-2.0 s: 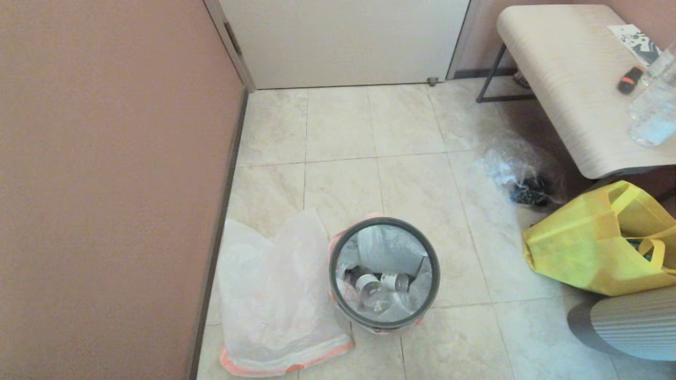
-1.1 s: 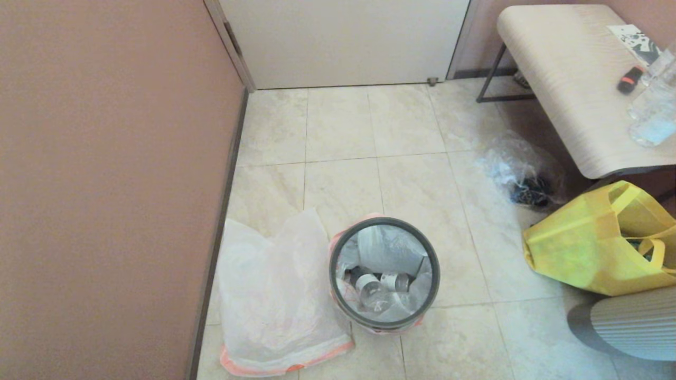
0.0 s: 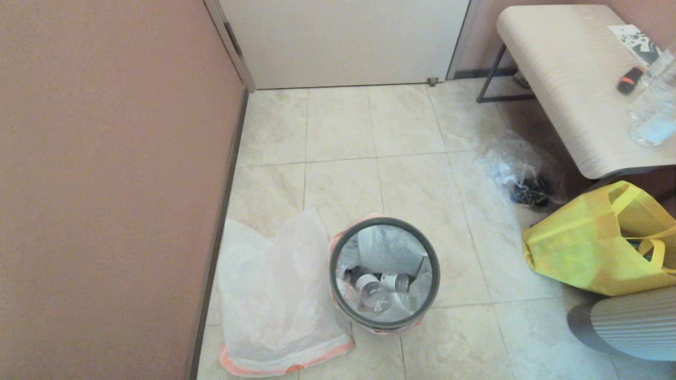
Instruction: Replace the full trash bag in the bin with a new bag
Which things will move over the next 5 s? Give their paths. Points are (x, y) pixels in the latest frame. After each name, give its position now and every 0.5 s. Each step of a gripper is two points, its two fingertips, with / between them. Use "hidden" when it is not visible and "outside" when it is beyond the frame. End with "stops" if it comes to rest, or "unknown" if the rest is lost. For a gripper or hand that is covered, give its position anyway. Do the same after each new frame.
dark gray bin ring: (384, 272) (384, 272) (384, 272) (384, 272) (384, 272) (384, 272) (382, 273) (379, 275) (376, 277) (386, 287) (482, 296)
robot's right gripper: outside outside (633, 170)/(635, 170) (498, 218)/(499, 218) (454, 262)/(455, 262) (429, 266)/(455, 261) (422, 262)/(444, 258) (432, 257)/(433, 257) (428, 257)/(429, 257) (442, 261)/(444, 261) (559, 276)/(561, 276)

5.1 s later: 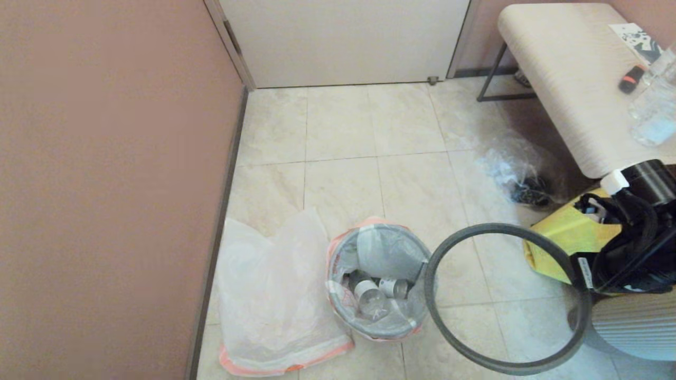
dark gray bin ring: (507, 299) (524, 312) (492, 325) (470, 332) (457, 336) stops
round trash bin: (381, 282) (381, 282) (381, 282) (381, 282) (381, 282) (381, 282) (378, 281) (369, 278) (361, 268) stops
white trash bag filled with bottles: (381, 281) (381, 281) (381, 281) (381, 281) (381, 281) (381, 281) (378, 280) (369, 276) (361, 266) stops
robot's right gripper: (578, 281)/(580, 281) (586, 296)/(587, 296) (541, 311)/(542, 311) (532, 329)/(556, 326) (506, 320)/(534, 320) (475, 310)/(476, 310) (440, 297)/(441, 297) (424, 296)/(425, 295) (415, 247)/(416, 247) (437, 261)/(438, 261) (435, 270)/(436, 271)

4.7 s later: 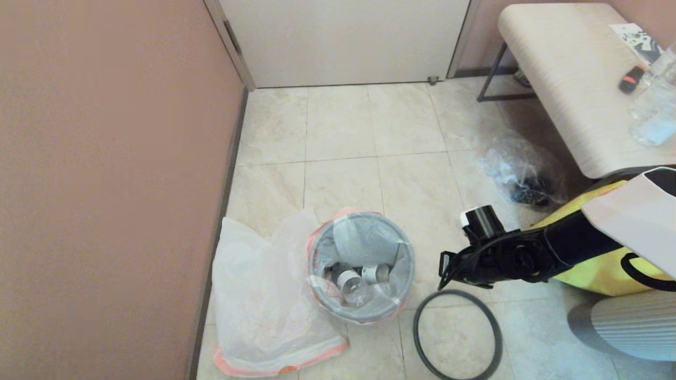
round trash bin: (361, 268) (361, 268) (359, 267) (353, 264) (348, 262) (344, 259) stops
white trash bag filled with bottles: (361, 266) (361, 266) (359, 265) (353, 262) (348, 260) stops
robot's right gripper: (446, 271)/(447, 272) (434, 272)/(434, 273) (416, 280)/(435, 289) (403, 277)/(432, 290) (394, 268)/(424, 280) (387, 265)/(419, 275) (398, 269)/(405, 271) (402, 269)/(402, 269) (402, 266)/(402, 266) (395, 258)/(396, 259) (386, 259)/(386, 259)

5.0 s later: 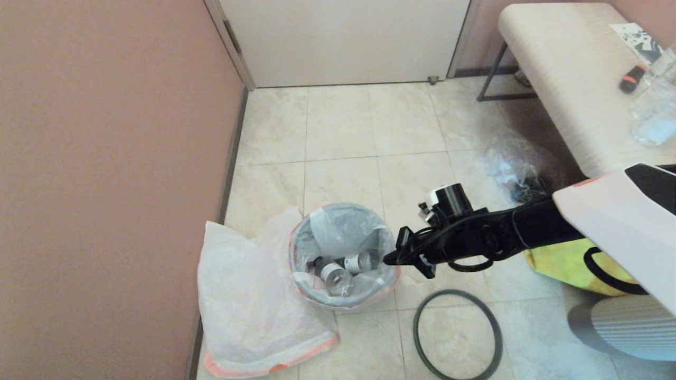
robot's right gripper: (386, 259)/(386, 259) (434, 266)/(434, 266) (419, 264)/(436, 275) (402, 260)/(428, 276) (396, 260)/(427, 278) (402, 266)/(435, 285) (395, 265)/(429, 284) (386, 271)/(419, 288) (382, 265)/(415, 281) (383, 264)/(416, 279) (386, 265)/(420, 277)

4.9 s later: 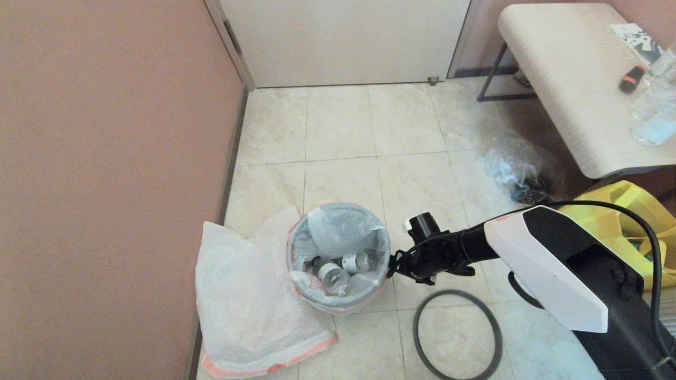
round trash bin: (339, 258) (341, 256) (341, 256) (342, 256) (343, 257) (344, 258) (350, 257) (358, 255) (367, 253) (375, 250) (375, 250)
white trash bag filled with bottles: (339, 258) (341, 254) (342, 254) (343, 254) (344, 255) (345, 255) (351, 255) (361, 254) (371, 251) (379, 248) (380, 249)
robot's right gripper: (385, 265)/(418, 277) (396, 268)/(431, 277) (407, 266)/(444, 270) (414, 259)/(453, 261) (420, 253)/(460, 251) (424, 243)/(465, 240) (425, 228)/(469, 227) (433, 220)/(475, 220) (448, 221)/(455, 221) (449, 222)/(450, 222) (430, 234)/(431, 234)

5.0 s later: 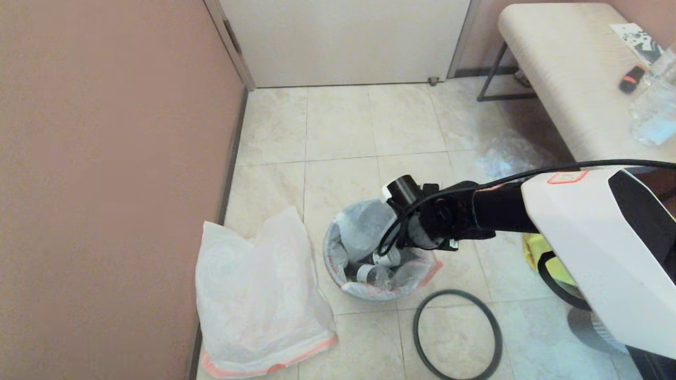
round trash bin: (375, 250) (375, 250) (375, 250) (375, 250) (375, 250) (375, 250) (375, 250) (374, 250) (376, 251) (380, 251) (391, 246)
white trash bag filled with bottles: (380, 249) (380, 249) (380, 249) (380, 249) (380, 249) (380, 249) (380, 249) (380, 249) (381, 249) (384, 249) (395, 245)
robot's right gripper: (430, 234)/(431, 234) (419, 236)/(420, 236) (428, 238)/(429, 238) (451, 230)/(454, 232) (438, 233)/(450, 244) (429, 232)/(442, 246) (418, 223)/(427, 235) (422, 229)/(422, 230) (424, 227)/(424, 228) (409, 213)/(409, 214) (398, 217)/(398, 218)

